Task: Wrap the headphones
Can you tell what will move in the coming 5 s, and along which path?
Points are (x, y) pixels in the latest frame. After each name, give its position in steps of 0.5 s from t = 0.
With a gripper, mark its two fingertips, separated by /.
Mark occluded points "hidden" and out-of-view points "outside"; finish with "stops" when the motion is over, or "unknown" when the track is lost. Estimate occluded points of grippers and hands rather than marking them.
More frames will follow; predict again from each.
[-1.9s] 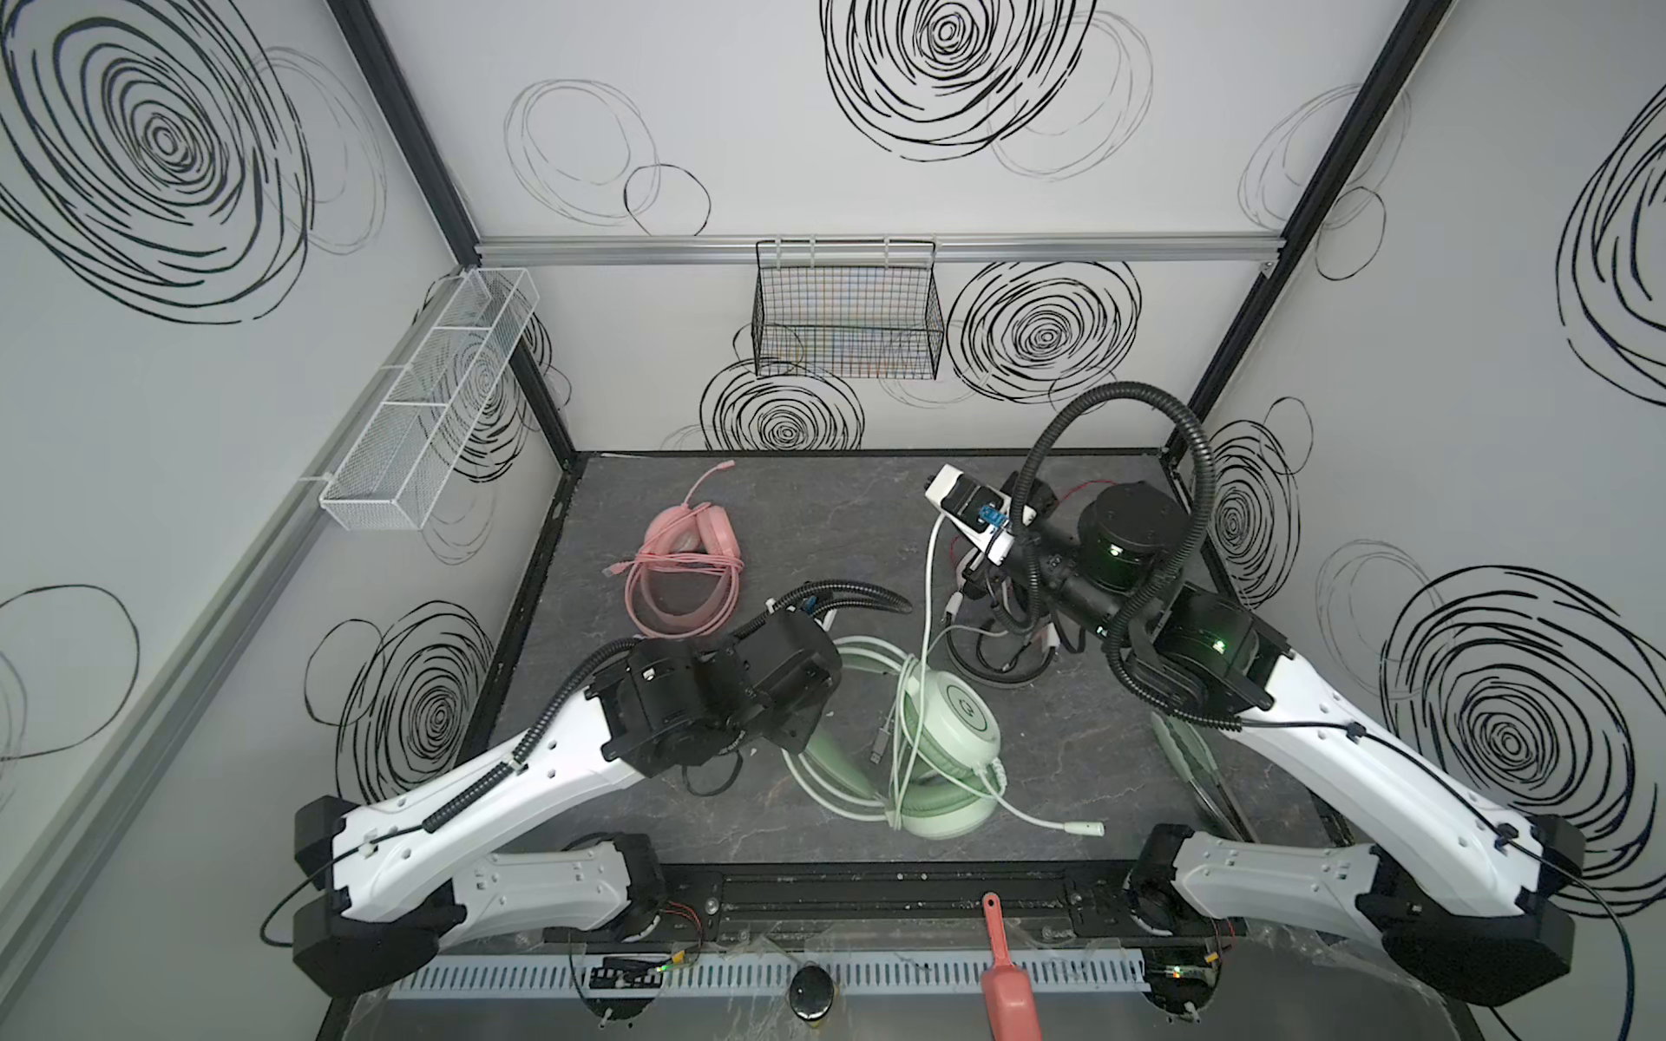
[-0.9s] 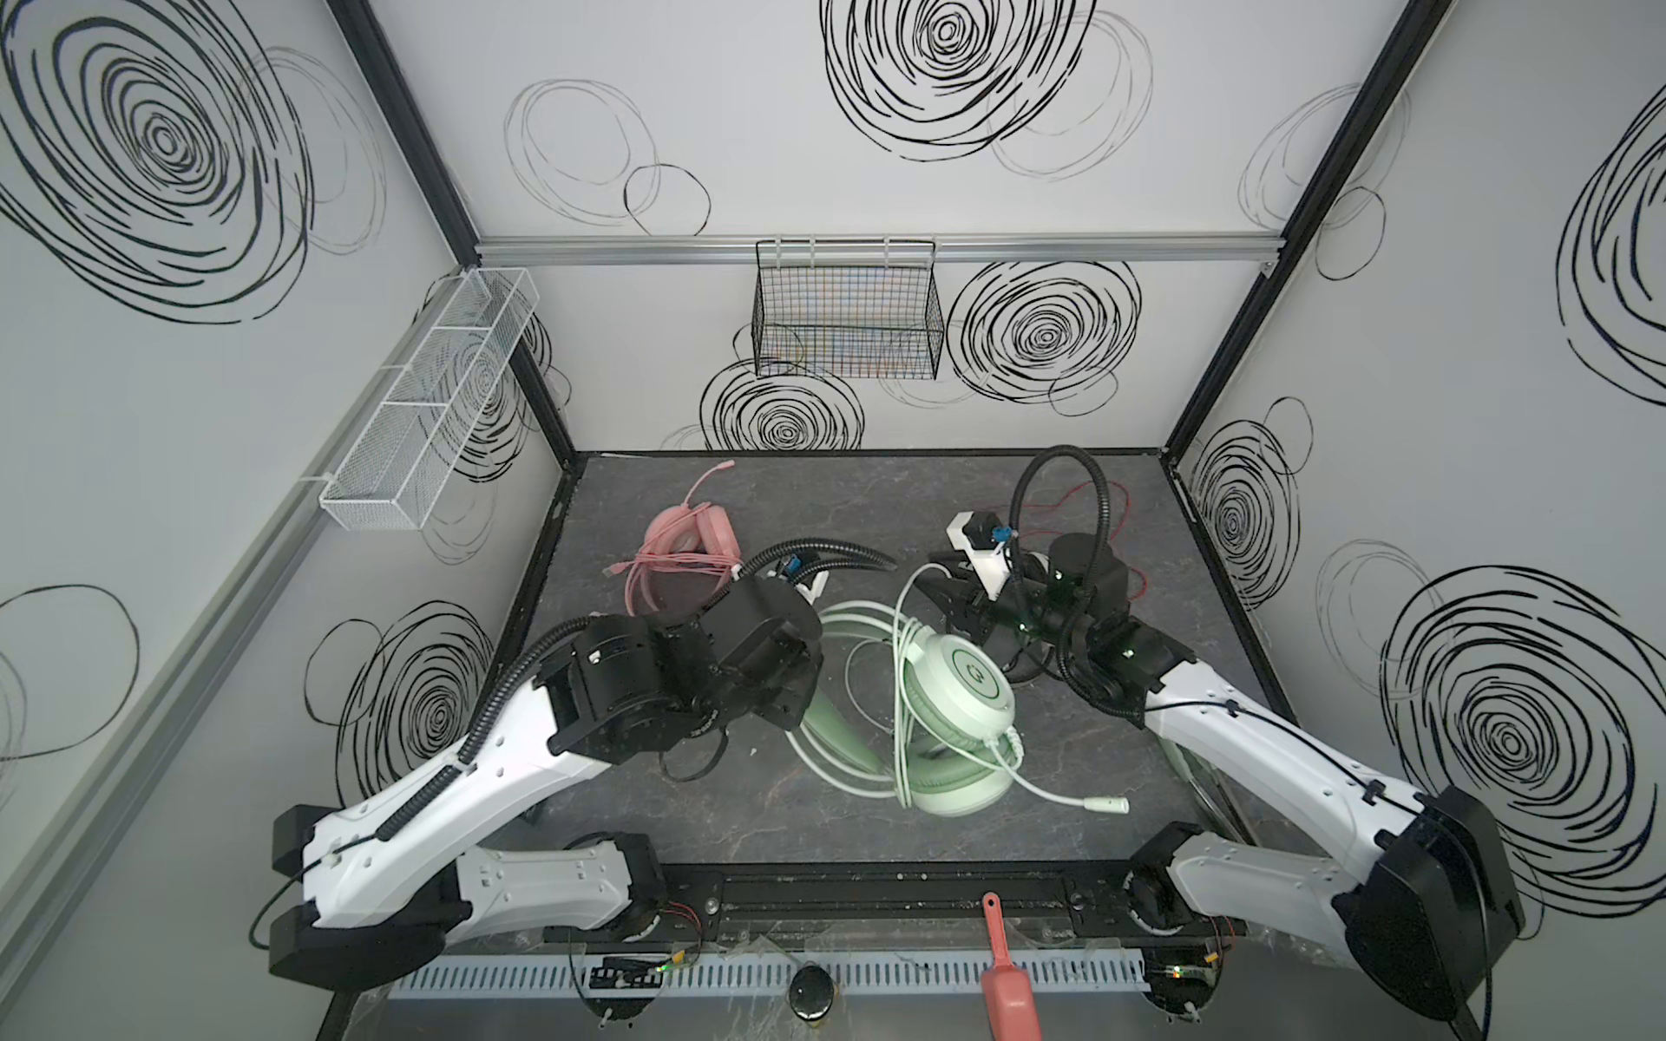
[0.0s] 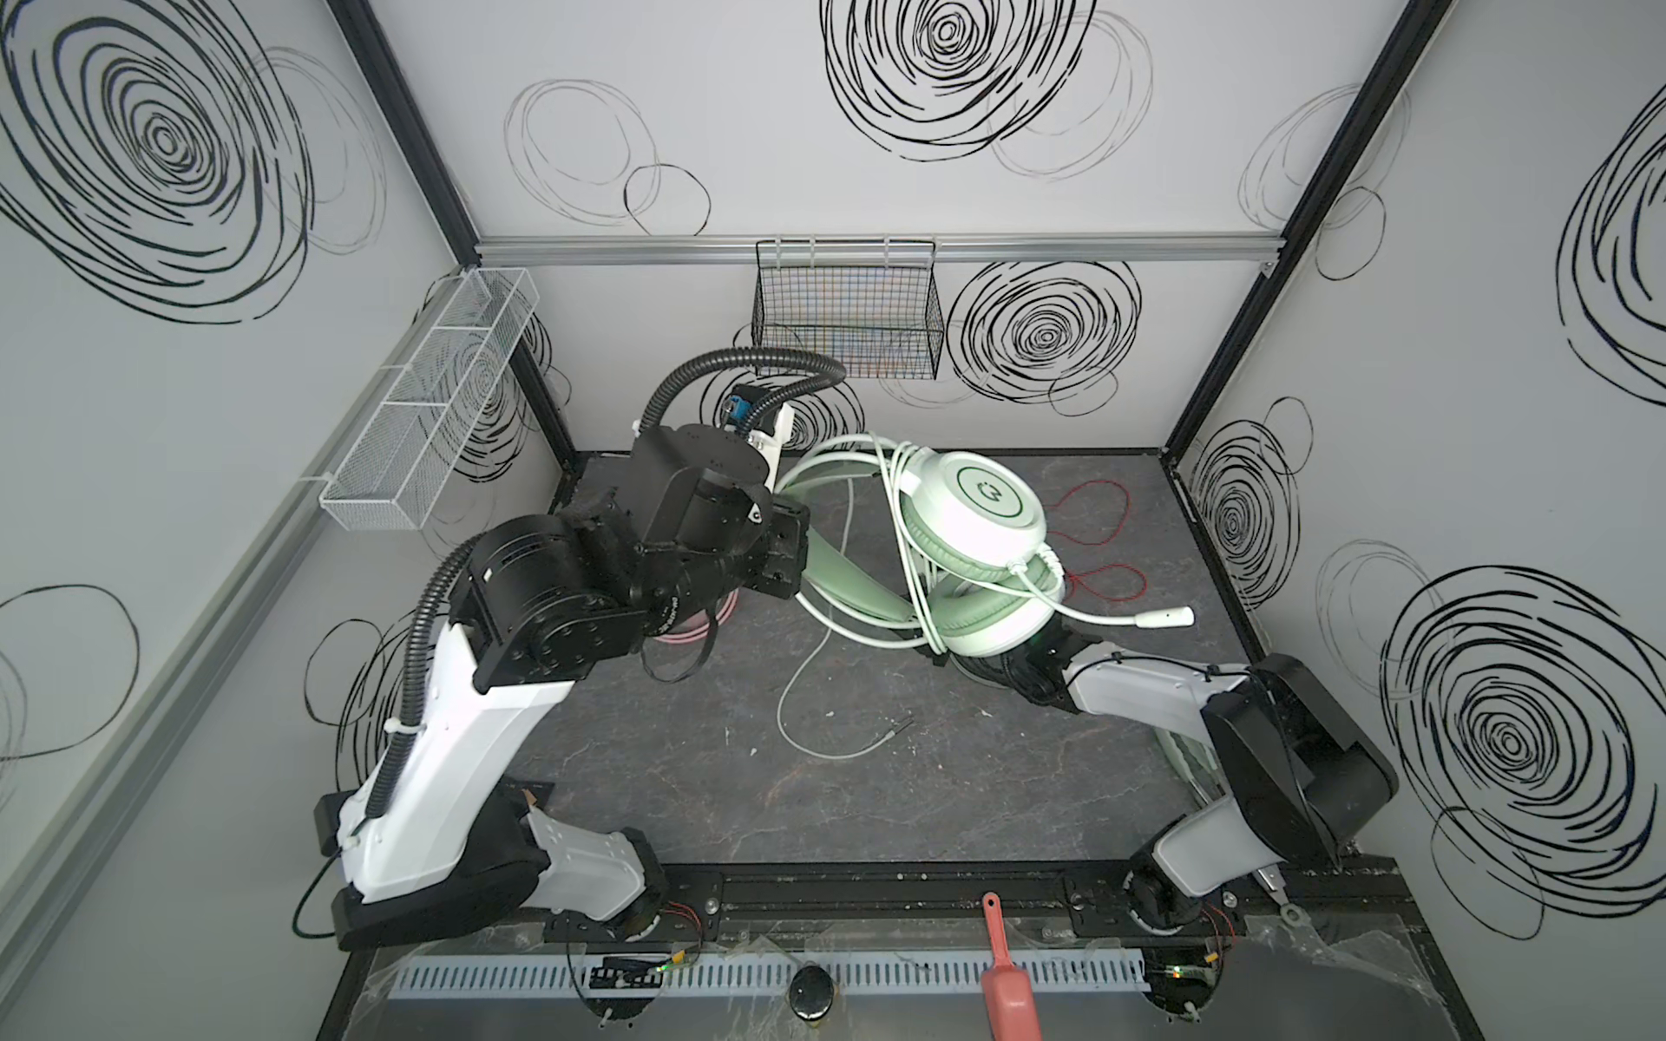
mint green headset with cable: (932, 547) (924, 531) (924, 531) (887, 491) (851, 458) (839, 484) (838, 560) (819, 590) (802, 580) (830, 619) (845, 661)
robot's left gripper: (797, 509)/(801, 509) (792, 500)/(796, 501) (791, 499)/(795, 500) (780, 492)/(784, 492) (703, 444)/(707, 443) (708, 458)/(712, 457) (743, 547)/(746, 547) (711, 586)/(714, 586) (681, 575)/(684, 575) (721, 592)/(724, 592) (760, 649)/(763, 650)
robot's right gripper: (876, 616)/(881, 606) (853, 661)/(860, 638) (809, 672)/(818, 651) (795, 703)/(795, 702) (807, 768)/(808, 767) (868, 755)/(869, 754) (914, 667)/(914, 666) (942, 627)/(943, 626) (936, 641)/(937, 641) (966, 598)/(972, 590) (971, 533)/(988, 516)

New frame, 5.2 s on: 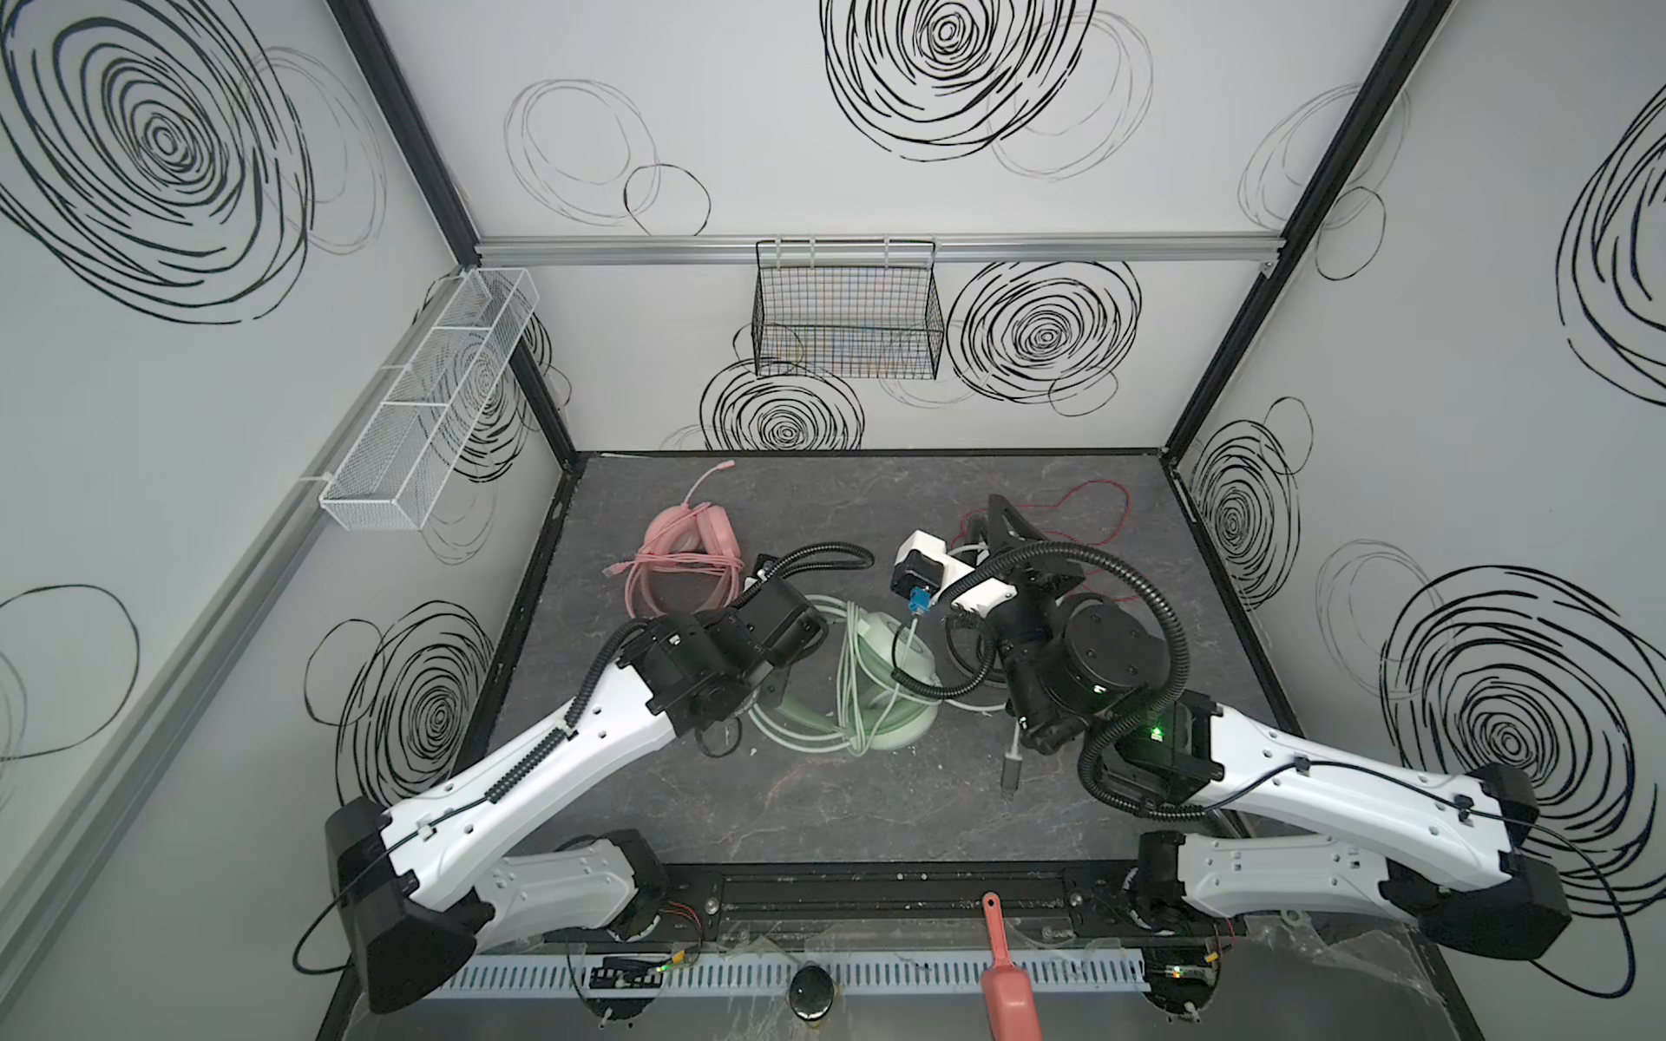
mint green headset with cable: (849, 677) (854, 690) (878, 717) (909, 736) (932, 739) (941, 665) (940, 617) (921, 567) (843, 487) (822, 535) (823, 605)
robot's left gripper: (756, 650)/(759, 651) (757, 661)/(760, 662) (789, 679)/(792, 680) (817, 692)/(820, 693) (837, 678)/(840, 680) (834, 618)/(837, 619) (822, 565)/(826, 566) (799, 529)/(803, 529) (717, 482)/(720, 482) (687, 513)/(691, 513) (726, 592)/(729, 592)
robot's right gripper: (976, 516)/(993, 499) (968, 476)/(978, 467) (956, 460)/(957, 459) (927, 482)/(927, 482) (901, 557)/(901, 557) (873, 635)/(879, 624) (849, 647)/(853, 635) (850, 652)/(852, 646) (843, 702)/(846, 695) (860, 699)/(866, 690) (903, 634)/(906, 626)

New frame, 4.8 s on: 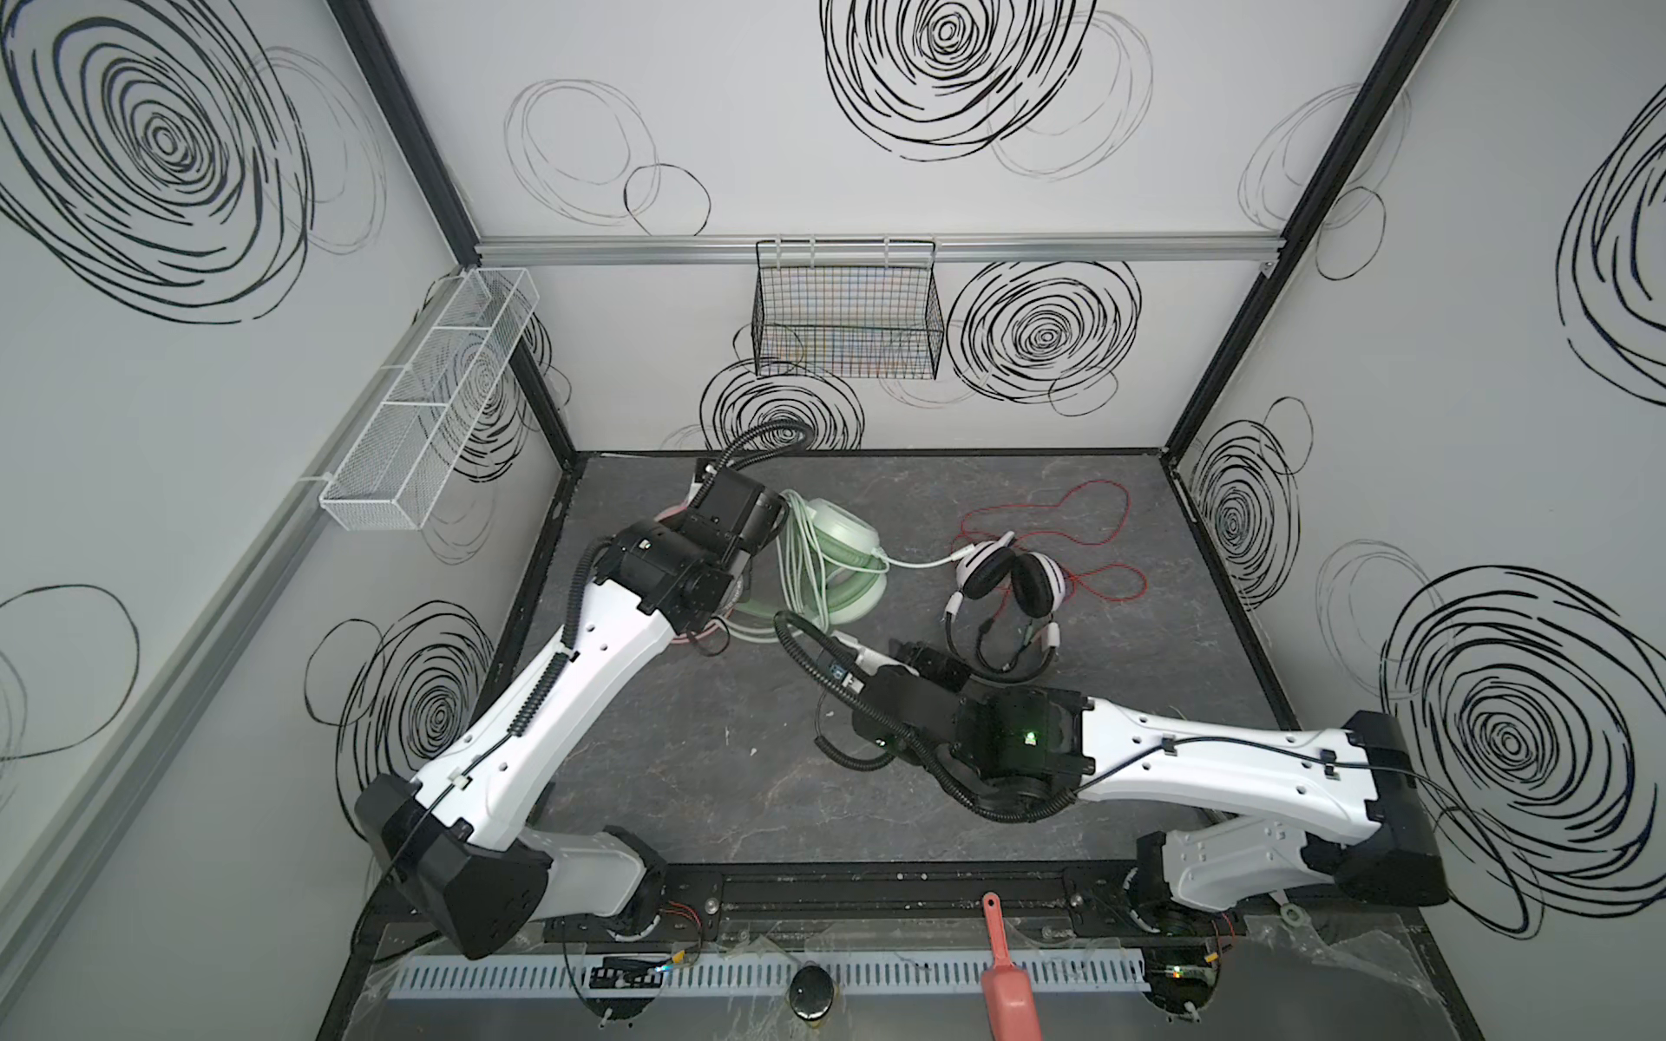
mint green headset with cable: (810, 565) (844, 666) (871, 748) (882, 790) (884, 808) (884, 802) (883, 695) (859, 575) (840, 533) (840, 520) (841, 514)
robot's left gripper: (698, 558)/(702, 558) (763, 640)/(766, 641) (812, 698)/(814, 700) (821, 734)/(824, 736) (825, 757)/(828, 759) (820, 755)/(823, 757) (817, 692)/(820, 692) (789, 577)/(792, 576) (776, 580)/(778, 578) (790, 556)/(792, 554) (782, 556)/(821, 523)
robot's right gripper: (886, 655)/(891, 646) (925, 644)/(924, 636) (925, 699)/(922, 692) (934, 723)/(929, 716) (936, 755)/(920, 724) (949, 751)/(937, 700) (975, 645)/(1011, 598) (1034, 606)/(1089, 596) (1017, 618)/(1064, 619) stops

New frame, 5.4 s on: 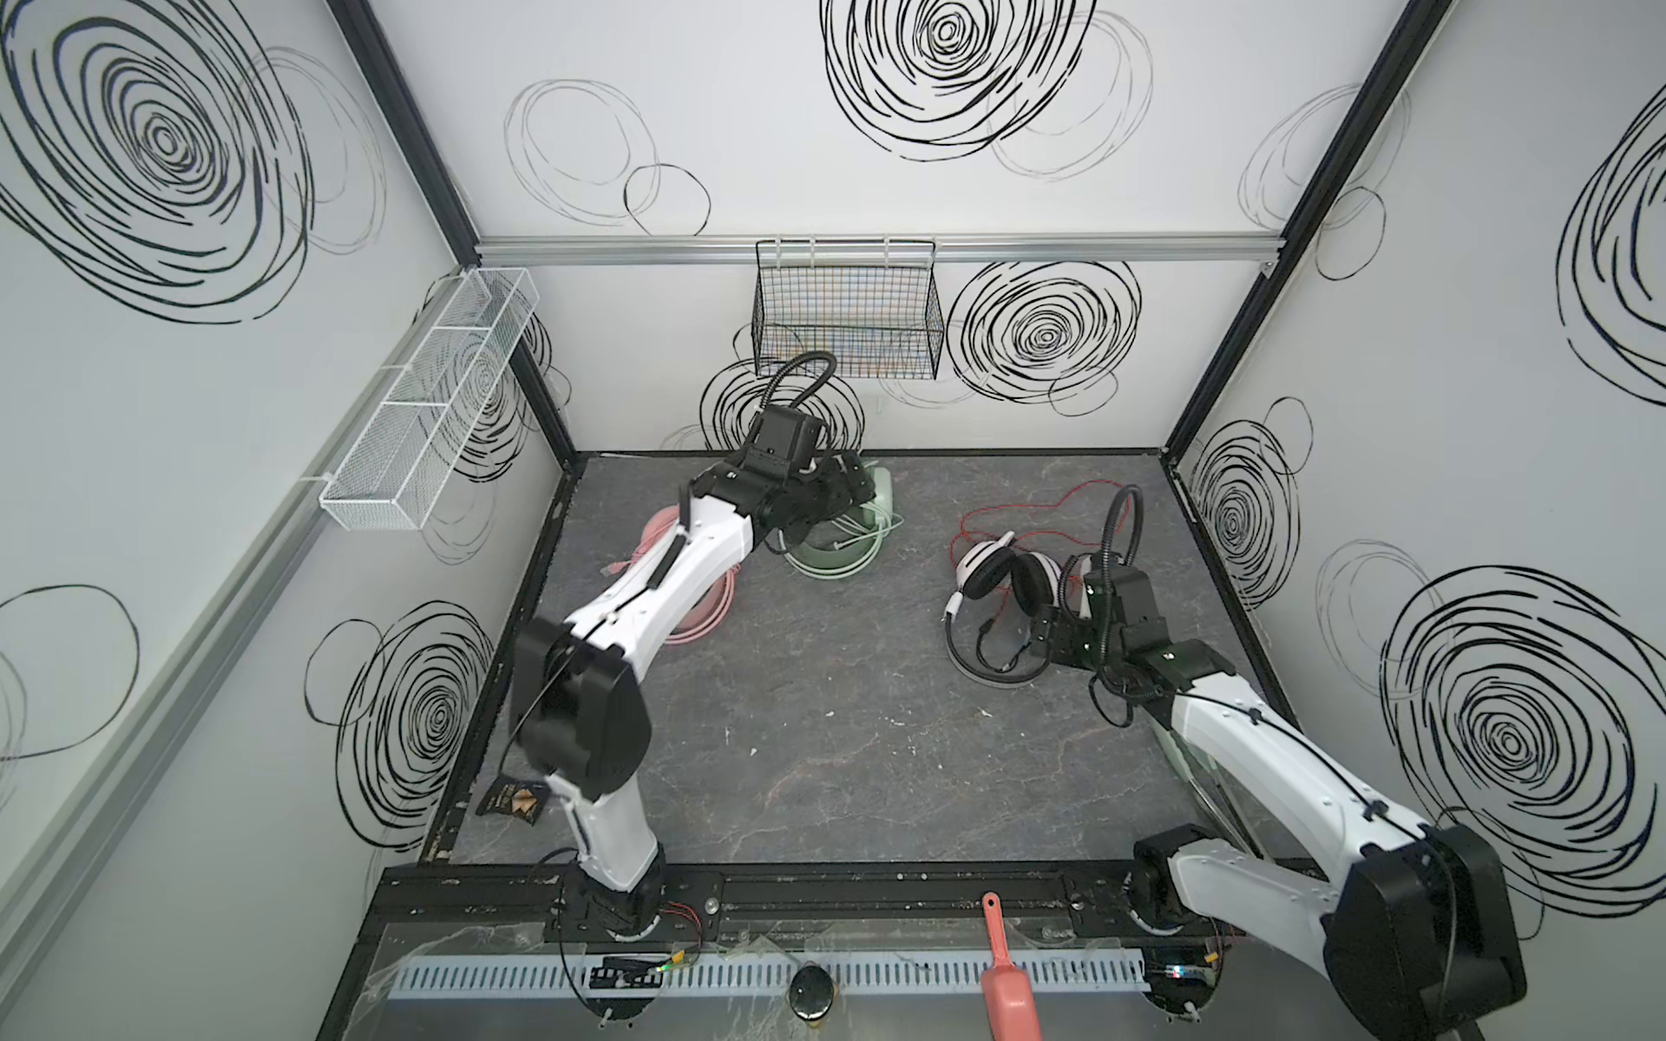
black and white headphones with red cable: (1010, 599) (1010, 599) (1001, 594) (952, 599) (940, 607) (932, 612) (911, 617) (855, 617) (838, 648) (843, 612) (839, 601)
robot's left gripper: (819, 508)/(870, 478) (787, 656)/(845, 658) (790, 673)/(846, 685) (805, 680)/(866, 687) (827, 665)/(887, 654) (849, 655)/(887, 644) (835, 649)/(838, 648) (733, 632)/(737, 631) (742, 654)/(745, 654) (750, 619)/(753, 619) (759, 617)/(762, 617)
robot's right gripper: (1031, 622)/(1085, 630) (1017, 570)/(1065, 572) (1024, 566)/(1052, 566) (1001, 565)/(1024, 568) (988, 587)/(1011, 593) (994, 604)/(1018, 612) (953, 622)/(987, 629) (1053, 578)/(1110, 564) (975, 653)/(1008, 635) (927, 722)/(950, 683) (923, 715)/(945, 684)

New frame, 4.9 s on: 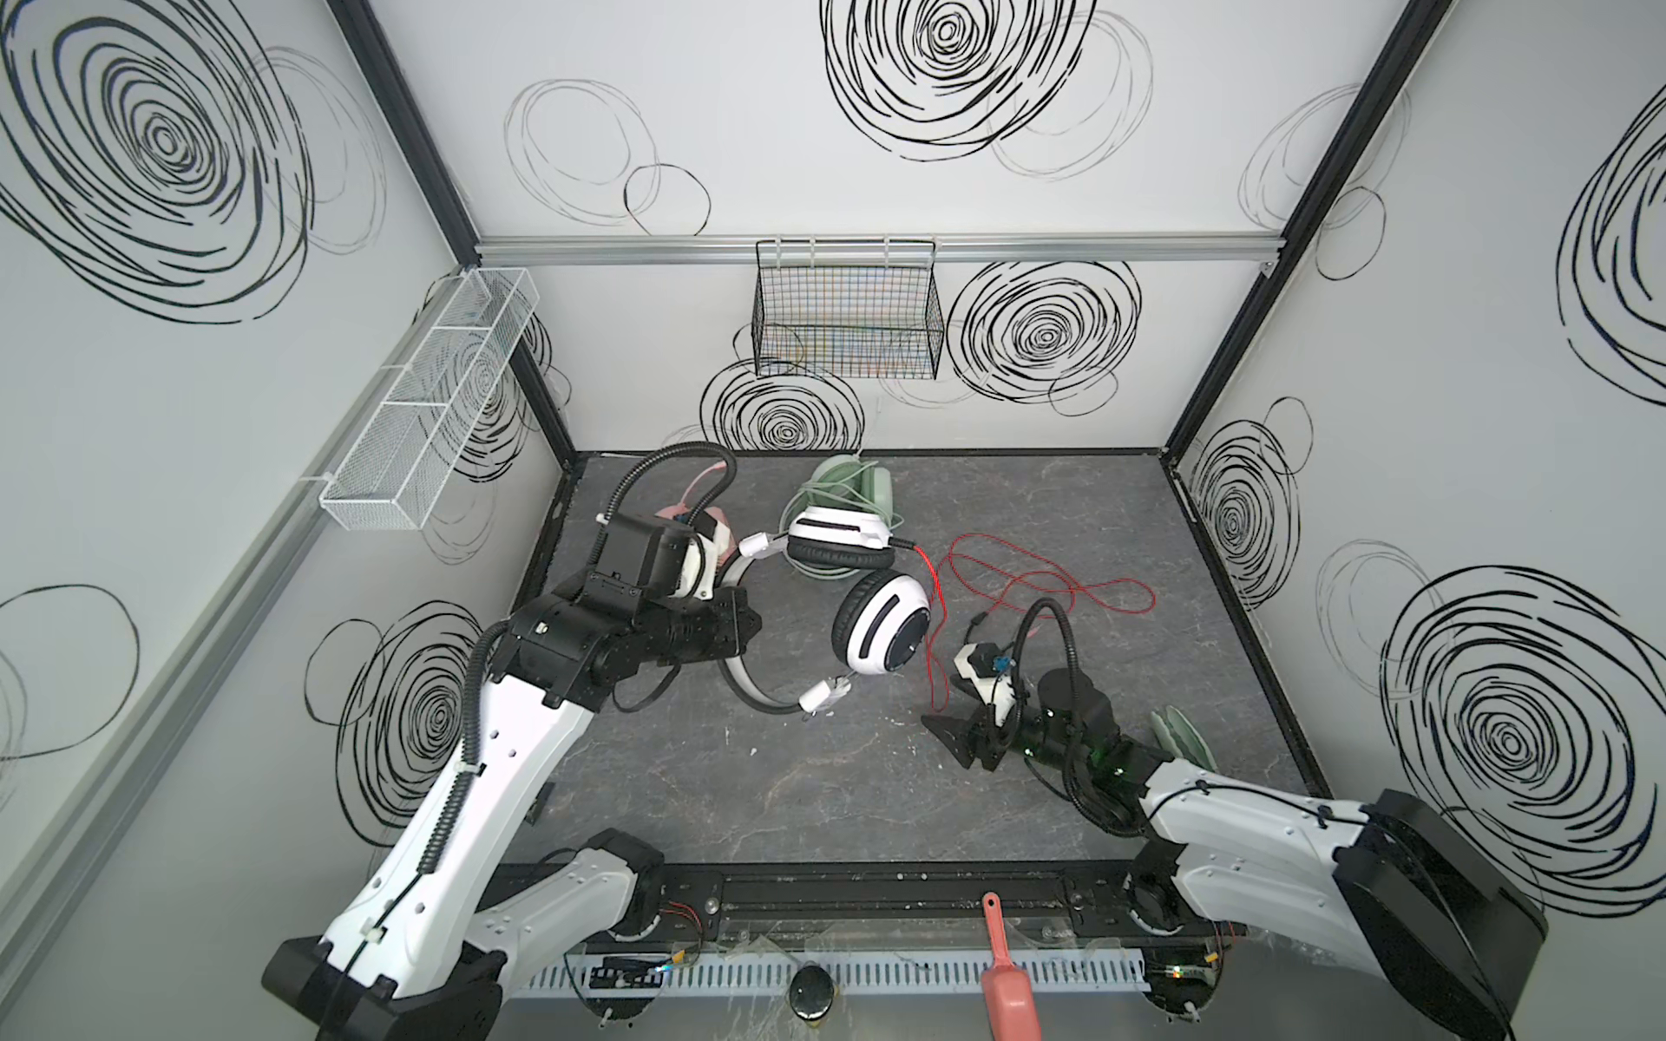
black and white headphones with red cable: (843, 604) (811, 585) (773, 572) (812, 636) (859, 684) (905, 726) (917, 716) (904, 657) (893, 597) (901, 578) (882, 546)
robot's left gripper: (758, 618)/(761, 618) (720, 600)/(723, 599) (659, 588)/(662, 588) (717, 620)/(720, 620) (784, 657)/(787, 658) (831, 683)/(834, 684) (851, 674)/(854, 676) (820, 625)/(823, 625) (820, 569)/(822, 570) (822, 556)/(825, 557) (819, 546)/(821, 547)
robot's right gripper: (922, 721)/(948, 681) (941, 666)/(941, 666) (900, 681)/(900, 681) (926, 596)/(926, 596) (932, 549)/(932, 549) (909, 549)/(909, 549) (917, 571)/(917, 571) (914, 600)/(927, 588) (890, 641)/(923, 603) (920, 620)/(953, 594) (929, 621)/(944, 609)

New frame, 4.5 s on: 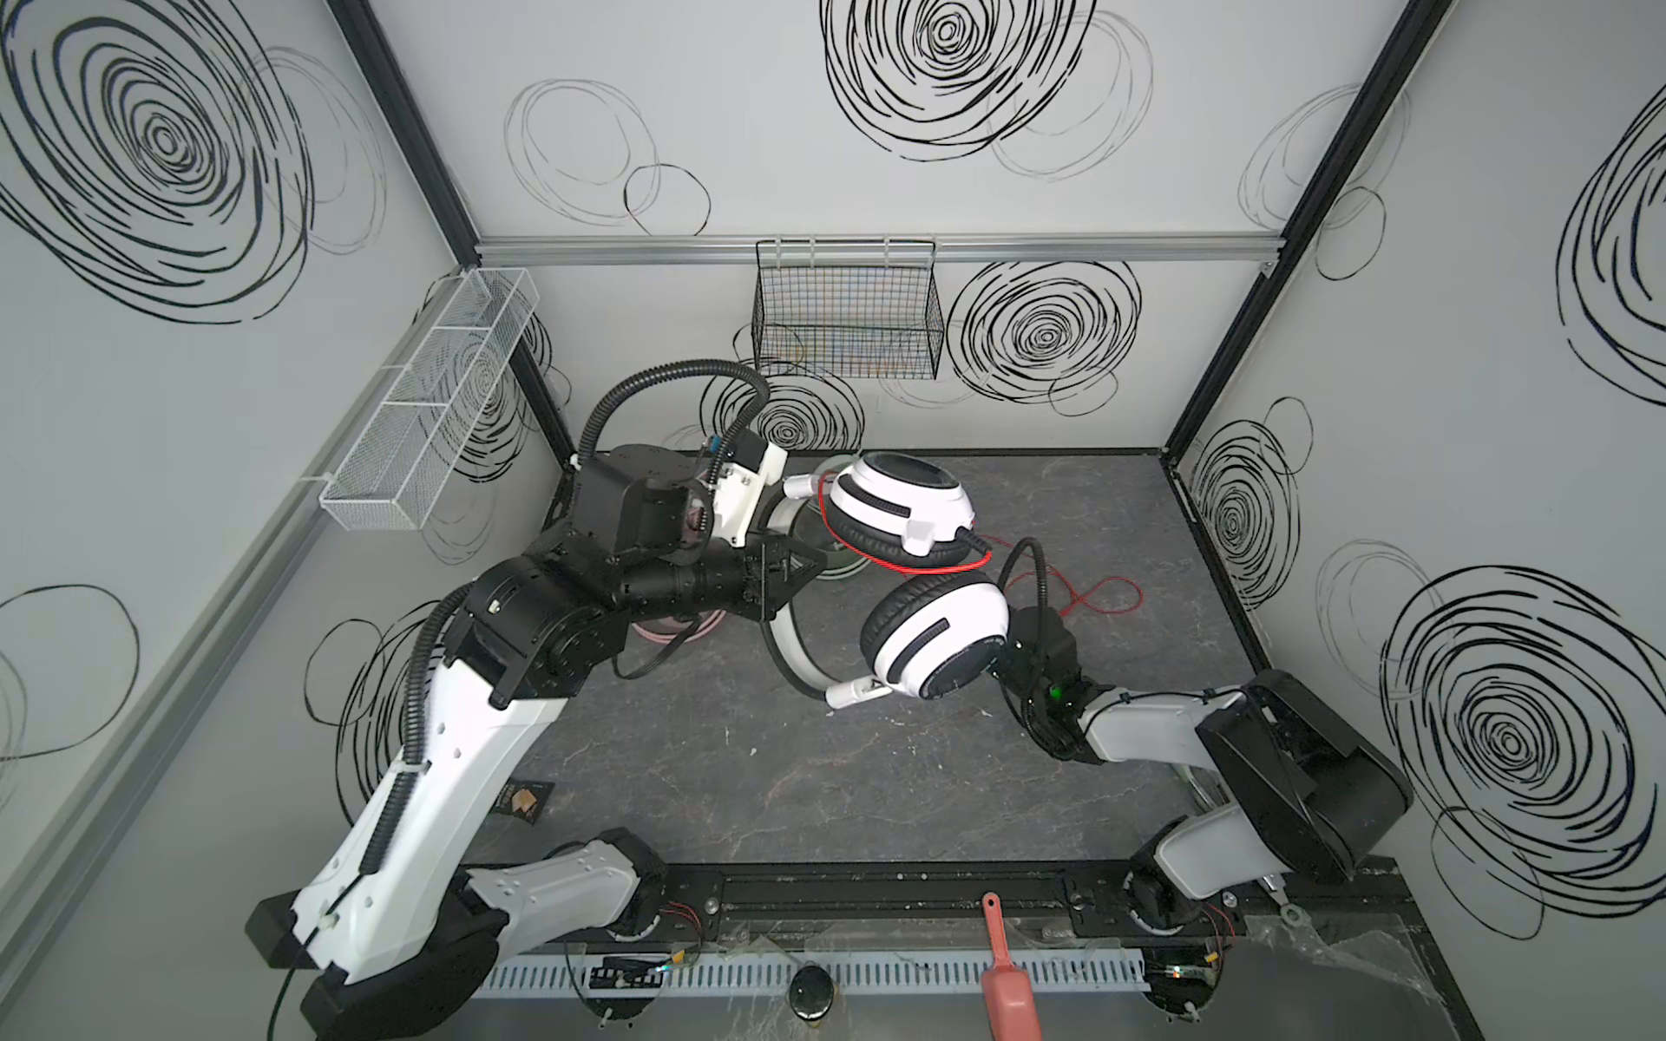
black and white headphones with red cable: (901, 578) (882, 547) (854, 513) (806, 476) (781, 489) (816, 558) (860, 634) (903, 709) (932, 738) (952, 715) (896, 547)
robot's left gripper: (822, 556)/(825, 557) (819, 546)/(821, 547) (782, 505)/(785, 505) (696, 477)/(699, 477) (646, 480)/(650, 480) (626, 494)/(630, 493) (668, 511)/(672, 511) (815, 642)/(818, 644) (848, 674)/(851, 676) (864, 631)/(868, 634) (788, 511)/(792, 512)
robot's right gripper: (920, 620)/(953, 594) (929, 621)/(944, 609) (906, 696)/(906, 696) (917, 763)/(917, 763) (917, 741)/(917, 741) (985, 681)/(985, 681) (987, 655)/(987, 655) (1001, 553)/(1001, 553) (965, 575)/(965, 575) (937, 636)/(956, 614) (955, 647)/(955, 647)

